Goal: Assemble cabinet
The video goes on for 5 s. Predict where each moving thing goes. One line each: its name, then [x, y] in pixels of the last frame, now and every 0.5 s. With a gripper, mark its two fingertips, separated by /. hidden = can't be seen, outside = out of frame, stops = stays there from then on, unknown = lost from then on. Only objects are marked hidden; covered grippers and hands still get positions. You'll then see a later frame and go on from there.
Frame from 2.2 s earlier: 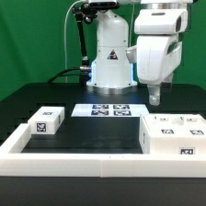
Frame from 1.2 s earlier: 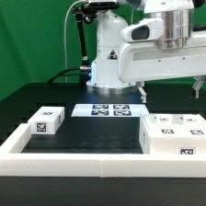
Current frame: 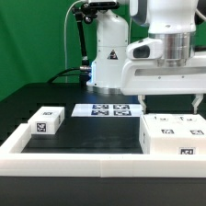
white cabinet body with two doors: [176, 136] [176, 136] [176, 136] [176, 136] [176, 136] [176, 136] [176, 135] [176, 133] [176, 129] [176, 128] [176, 125]
gripper: [149, 114]/[188, 113] [145, 120]/[184, 120] [149, 127]/[186, 127] [149, 129]/[187, 128] [146, 131]/[184, 131] [147, 133]/[183, 132] [160, 133]/[169, 133] [165, 133]/[165, 133] [166, 117]/[166, 117] [166, 116]/[166, 116] [165, 101]/[165, 101]

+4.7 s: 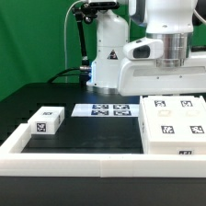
white cabinet body with two doors: [176, 127] [176, 123] [176, 121] [177, 119] [178, 117] [178, 116] [178, 116] [179, 115] [181, 113] [182, 113] [183, 113]
gripper: [165, 113]/[165, 113] [166, 98]/[166, 98] [168, 92]/[168, 92] [171, 85]/[171, 85] [171, 81]/[171, 81] [172, 79]/[172, 79] [173, 74]/[173, 74] [174, 74]/[174, 74] [177, 70]/[177, 70] [178, 70]/[178, 70] [179, 67]/[179, 67]

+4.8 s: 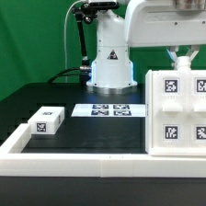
white cabinet body with two doors: [182, 113] [183, 113] [183, 113] [184, 113] [185, 113] [183, 113] [176, 113] [169, 113] [169, 112] [168, 112] [165, 121]
gripper: [179, 69]/[179, 69] [181, 69]/[181, 69] [181, 71]/[181, 71] [182, 66]/[182, 66] [183, 69]/[183, 69] [183, 69]/[183, 69] [174, 69]/[194, 68] [163, 70]/outside [163, 71]/outside [158, 77]/[201, 75] [154, 80]/[196, 77]

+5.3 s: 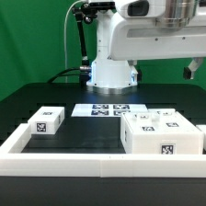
gripper: [141, 80]/[184, 78] [142, 82]/[185, 80] [141, 87]/[181, 85] [140, 93]/[179, 92] [134, 103]/[170, 101] [132, 109]/[167, 107] [128, 121]/[163, 118] [127, 125]/[162, 122] [122, 130]/[157, 127] [125, 131]/[161, 128] [126, 131]/[161, 128]

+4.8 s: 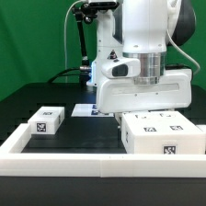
white cabinet body with two doors: [162, 134] [160, 134] [159, 135] [158, 134] [160, 130] [163, 124] [164, 120] [160, 115] [158, 114] [157, 115] [154, 115]
gripper: [125, 131]/[160, 128] [126, 131]/[161, 128] [136, 131]/[152, 130] [139, 131]/[149, 130] [144, 115]/[153, 115] [146, 110]/[155, 110] [151, 95]/[160, 94] [153, 80]/[162, 80] [154, 76]/[161, 75] [145, 77]/[169, 74] [130, 71]/[169, 67]

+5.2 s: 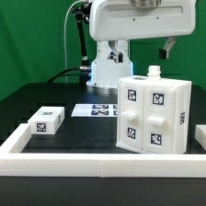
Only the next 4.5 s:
white rectangular cabinet top block: [46, 120] [46, 120] [46, 120] [46, 120] [46, 120] [46, 120] [46, 120] [48, 121] [54, 115] [59, 109]
gripper: [121, 61]/[159, 58] [84, 58]/[120, 58] [82, 61]/[118, 60] [48, 90]/[82, 89] [42, 94]/[77, 92] [29, 104]/[64, 103] [29, 115]/[63, 115] [33, 118]/[57, 117] [34, 118]/[58, 118] [52, 95]/[77, 94]

